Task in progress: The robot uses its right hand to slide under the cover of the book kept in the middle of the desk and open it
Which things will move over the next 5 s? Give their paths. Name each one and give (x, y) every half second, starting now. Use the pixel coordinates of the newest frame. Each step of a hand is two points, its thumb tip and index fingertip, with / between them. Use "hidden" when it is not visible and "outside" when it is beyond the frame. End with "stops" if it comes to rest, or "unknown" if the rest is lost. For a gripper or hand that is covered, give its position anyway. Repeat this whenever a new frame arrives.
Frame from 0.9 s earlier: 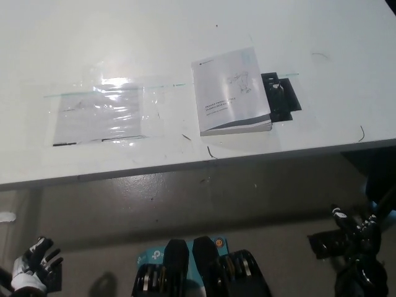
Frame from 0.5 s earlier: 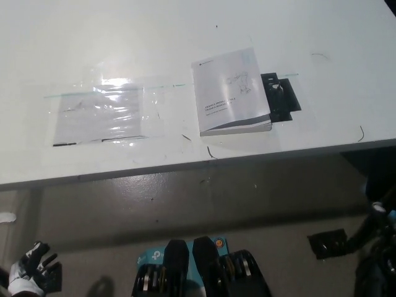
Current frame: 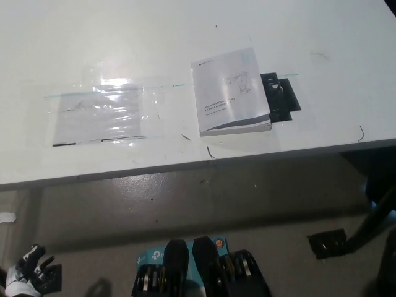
white paperback book: (231, 92) (231, 92) (231, 92) (231, 92) (231, 92) (231, 92) (231, 92) (231, 91) (229, 88) (224, 88) (210, 91)
left robot hand: (43, 249)/(35, 246) (38, 257)/(29, 255) (38, 261)/(29, 258) (39, 262)/(32, 259) (40, 262)/(33, 259) (40, 262)/(33, 259) (40, 260)/(32, 258) (38, 259)/(31, 257) (38, 262)/(30, 259) (37, 269)/(30, 266) (40, 264)/(32, 261)
right robot hand: outside outside outside (325, 85)/(354, 78) (304, 83)/(333, 73) (281, 84)/(309, 70) (263, 89)/(290, 75) (250, 92)/(277, 80) (225, 95)/(254, 84) (198, 88)/(211, 65) (175, 107)/(183, 80)

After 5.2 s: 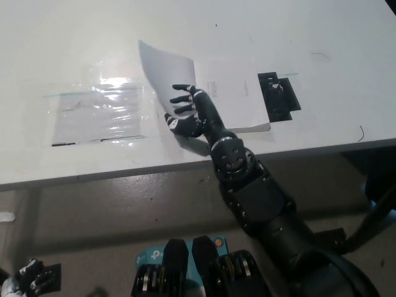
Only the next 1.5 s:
left robot hand: (41, 262)/(33, 259) (47, 256)/(40, 252) (45, 256)/(38, 253) (46, 259)/(39, 256)
right robot hand: (166, 114)/(173, 87) (155, 133)/(157, 103) (152, 135)/(160, 94) (198, 84)/(220, 45)

